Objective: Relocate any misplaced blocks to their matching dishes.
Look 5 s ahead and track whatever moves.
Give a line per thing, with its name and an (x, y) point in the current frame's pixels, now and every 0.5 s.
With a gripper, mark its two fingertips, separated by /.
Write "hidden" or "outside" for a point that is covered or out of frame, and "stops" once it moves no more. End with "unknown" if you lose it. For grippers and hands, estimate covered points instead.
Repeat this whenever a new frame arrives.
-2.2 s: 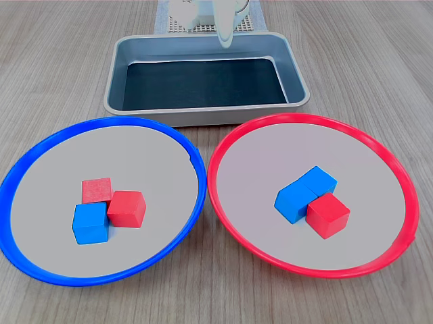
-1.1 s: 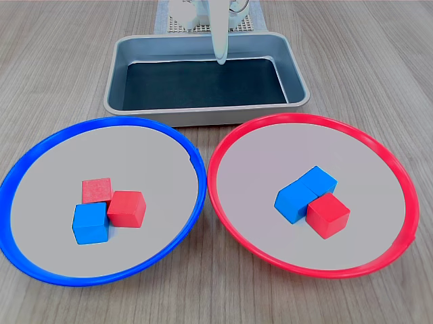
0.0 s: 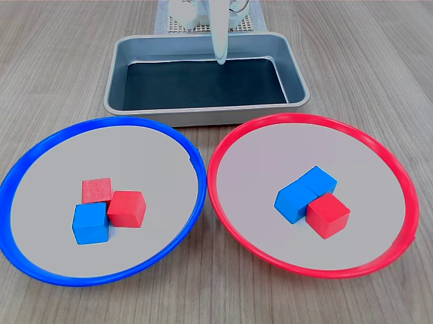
red cube: (127, 209) (127, 209) (127, 209) (127, 209) (127, 209) (127, 209) (127, 209) (132, 200) (144, 177) (234, 156) (286, 149)
white robot gripper: (220, 58)/(221, 64) (230, 59)/(229, 64) (210, 3)/(210, 10) (192, 42)/(192, 48) (165, 126)/(166, 127) (131, 207)/(137, 193) (118, 223)/(127, 197) (117, 217)/(129, 188) (129, 196)/(143, 167) (229, 174)/(226, 148) (290, 168)/(273, 140)

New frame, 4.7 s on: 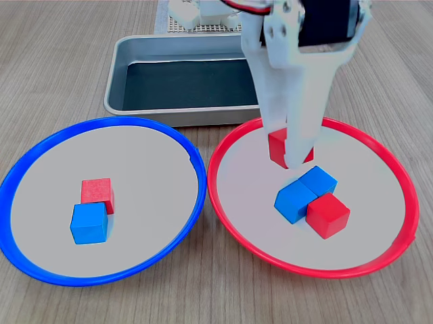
red cube: (290, 147) (283, 150) (281, 177) (275, 184) (275, 184) (275, 184) (273, 186) stops
blue cube: (317, 184) (317, 184) (319, 186) (319, 186) (319, 186) (318, 185) (310, 181) (278, 158) (188, 164) (144, 188) (126, 207)
white robot gripper: (293, 166)/(277, 140) (288, 169)/(271, 140) (288, 171)/(267, 164) (335, 174)/(291, 150) (343, 188)/(297, 164) (341, 194)/(301, 174) (331, 196)/(298, 172) (294, 174)/(268, 149) (198, 180)/(183, 152) (161, 198)/(149, 171) (177, 188)/(153, 167)

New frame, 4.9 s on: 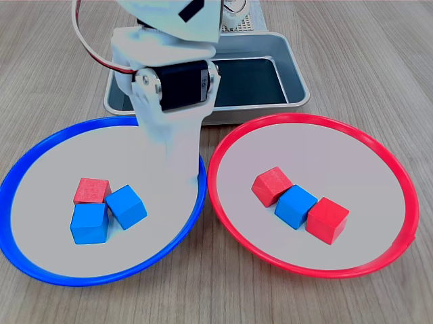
red cube: (93, 196) (93, 196) (93, 196) (93, 196) (93, 196) (93, 196) (94, 196) (95, 197) (122, 190) (167, 176) (212, 162)
blue cube: (89, 223) (89, 223) (89, 223) (89, 223) (91, 223) (111, 228) (119, 229) (120, 229) (121, 229) stops
blue cube: (126, 207) (126, 207) (126, 207) (126, 207) (126, 207) (134, 204) (136, 203) stops
white robot gripper: (184, 191)/(157, 170) (147, 175)/(137, 157) (110, 159)/(116, 144) (61, 177)/(83, 159) (65, 204)/(86, 178) (86, 219)/(96, 188) (101, 216)/(104, 187) (85, 216)/(96, 187) (105, 208)/(117, 179) (153, 192)/(157, 166) (201, 177)/(198, 153)

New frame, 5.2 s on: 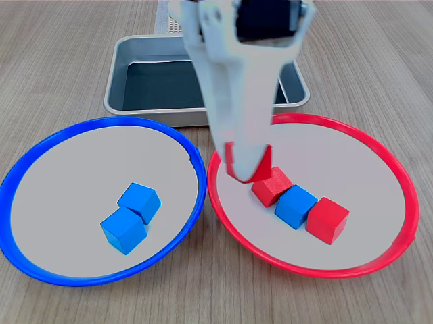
red cube: (272, 187) (272, 187) (273, 187) (273, 187) (271, 189) (264, 194) (257, 199) stops
red cube: (248, 162) (318, 159) (316, 184) stops
blue cube: (296, 207) (296, 207) (295, 208) (294, 209) (293, 209) (292, 209) (291, 207) (294, 205) (283, 185) (202, 147) (112, 142)
red cube: (327, 220) (327, 220) (327, 225) (326, 225) (323, 227) (316, 233) (311, 238) (311, 238) (308, 235) (304, 225) (304, 225)
white robot gripper: (244, 179)/(231, 155) (325, 176)/(298, 153) (343, 177)/(302, 151) (343, 185)/(299, 160) (339, 199)/(294, 172) (322, 210)/(278, 179) (313, 216)/(270, 183) (315, 216)/(279, 187) (297, 197)/(270, 170) (208, 157)/(196, 136) (108, 152)/(116, 134)

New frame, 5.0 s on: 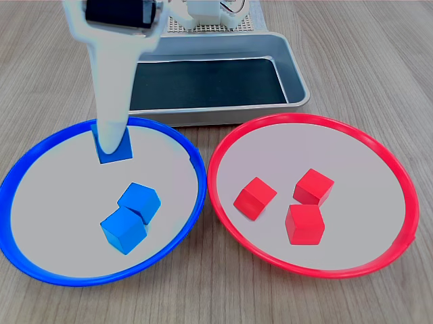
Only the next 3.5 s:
blue cube: (112, 142) (100, 178) (111, 192) stops
white robot gripper: (108, 152)/(116, 134) (97, 188)/(106, 167) (98, 196)/(108, 167) (136, 131)/(143, 116) (173, 66)/(178, 65) (203, 19)/(206, 28) (206, 44)/(208, 51) (206, 56)/(209, 62)

